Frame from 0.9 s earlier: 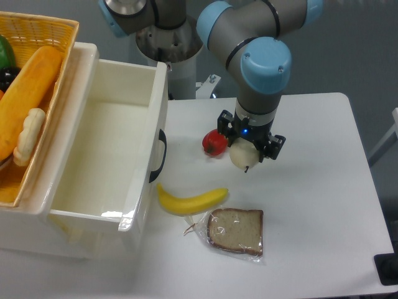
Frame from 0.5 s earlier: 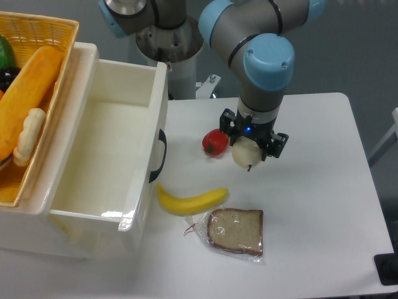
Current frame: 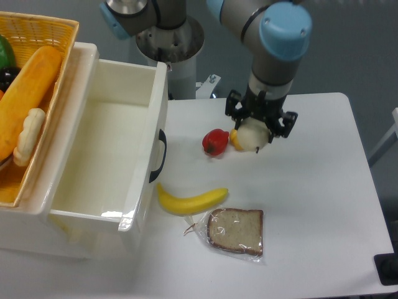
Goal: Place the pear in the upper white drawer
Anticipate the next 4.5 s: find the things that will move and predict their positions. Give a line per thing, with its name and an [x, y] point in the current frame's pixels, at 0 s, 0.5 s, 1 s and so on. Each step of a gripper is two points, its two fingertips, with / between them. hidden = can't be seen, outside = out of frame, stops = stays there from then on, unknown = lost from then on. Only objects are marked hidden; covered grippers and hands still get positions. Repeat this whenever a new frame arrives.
pale pear: [253, 135] [240, 117] [220, 102] [177, 101] [142, 104] [131, 108] [113, 131] [99, 140] [100, 138] [119, 151]
gripper: [267, 139]/[245, 131] [261, 118]/[236, 113] [238, 105]/[212, 100] [189, 104]/[162, 97] [157, 110]/[130, 100] [144, 116]/[117, 105] [148, 119]/[109, 102] [148, 120]/[109, 103] [180, 129]/[139, 116] [216, 130]/[177, 122]

